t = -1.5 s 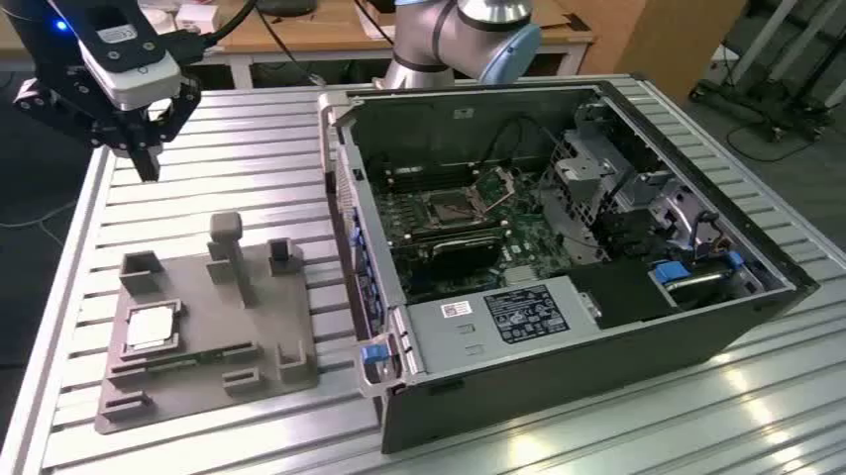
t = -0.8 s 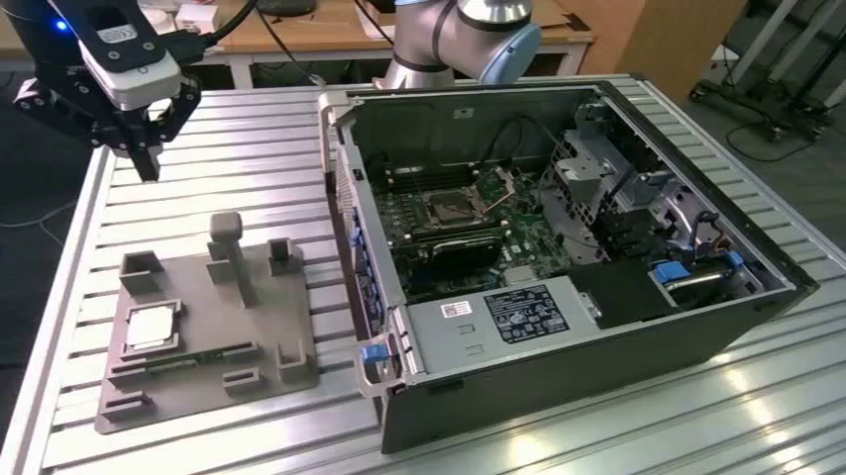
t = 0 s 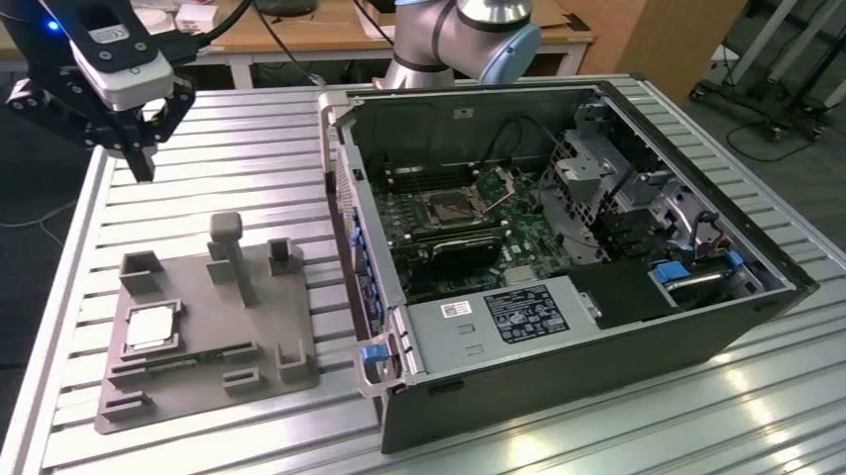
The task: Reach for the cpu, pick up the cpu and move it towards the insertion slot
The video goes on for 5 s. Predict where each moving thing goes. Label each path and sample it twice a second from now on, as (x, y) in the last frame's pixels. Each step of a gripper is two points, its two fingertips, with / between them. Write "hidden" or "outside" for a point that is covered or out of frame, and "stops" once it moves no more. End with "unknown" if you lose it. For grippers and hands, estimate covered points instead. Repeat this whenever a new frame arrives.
gripper: (149, 170)/(149, 170) (145, 170)/(144, 170) (141, 170)/(140, 171) (139, 171)/(138, 171) (137, 171)/(136, 171) (133, 171)/(133, 171) stops

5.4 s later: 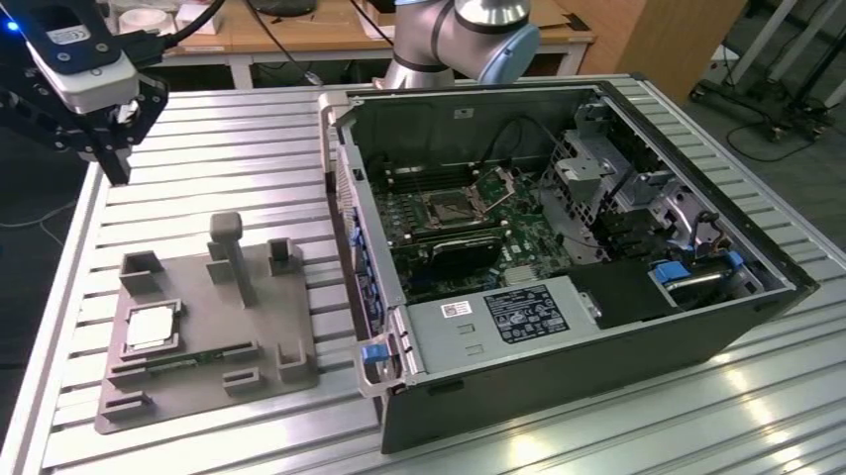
gripper: (124, 172)/(124, 172) (117, 175)/(116, 175) (115, 176)/(115, 176) (116, 176)/(115, 176) (116, 176)/(115, 176) (122, 175)/(110, 177) (133, 174)/(98, 177) (144, 177)/(87, 183) (150, 190)/(81, 197) (151, 202)/(83, 210) (152, 205)/(84, 213)

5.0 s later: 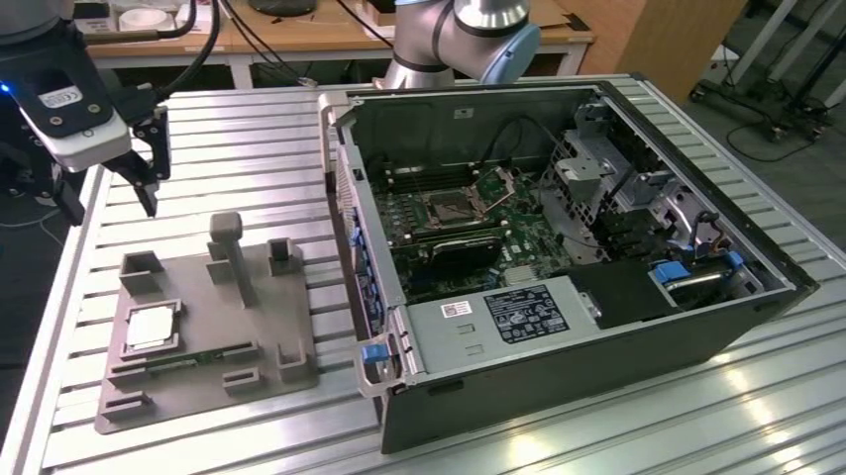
gripper: (152, 205)/(84, 213) (152, 205)/(85, 214) (153, 207)/(85, 215) (154, 208)/(87, 217) (154, 210)/(88, 218) (155, 212)/(89, 220) (156, 213)/(90, 222) (157, 215)/(91, 224) (158, 218)/(92, 226) stops

